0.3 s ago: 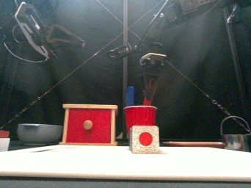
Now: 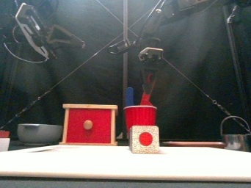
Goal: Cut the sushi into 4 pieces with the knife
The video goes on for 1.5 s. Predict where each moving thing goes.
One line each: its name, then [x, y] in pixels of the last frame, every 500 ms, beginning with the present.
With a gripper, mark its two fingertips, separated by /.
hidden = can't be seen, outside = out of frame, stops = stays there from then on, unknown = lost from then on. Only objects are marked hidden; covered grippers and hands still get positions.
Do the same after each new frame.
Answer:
red plastic knife: [144, 105] [147, 72] [141, 48] [138, 49]
left gripper: [84, 44]/[84, 47] [83, 40]/[82, 43] [82, 32]/[86, 48] [97, 38]/[101, 58]
right gripper: [146, 93]/[149, 94] [154, 54]/[158, 56] [158, 35]/[161, 38] [159, 38]/[161, 41]

